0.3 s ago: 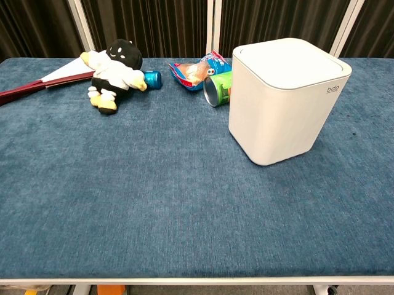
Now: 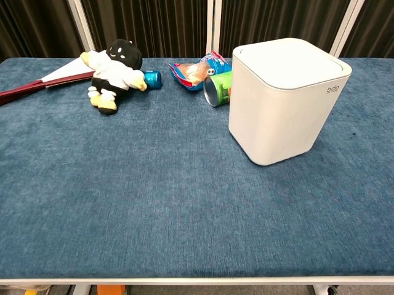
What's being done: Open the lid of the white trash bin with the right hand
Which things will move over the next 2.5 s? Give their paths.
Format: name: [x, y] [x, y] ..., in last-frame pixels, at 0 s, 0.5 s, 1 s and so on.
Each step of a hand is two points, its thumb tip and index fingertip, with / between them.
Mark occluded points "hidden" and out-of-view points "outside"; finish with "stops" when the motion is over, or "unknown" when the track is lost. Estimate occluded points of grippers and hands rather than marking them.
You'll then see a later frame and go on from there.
white trash bin lid: [291, 62] [291, 62] [286, 62] [281, 45] [279, 22] [273, 22]
right robot hand: outside outside [347, 91]/[309, 53] [335, 84]/[329, 41] [361, 53]/[393, 0] outside

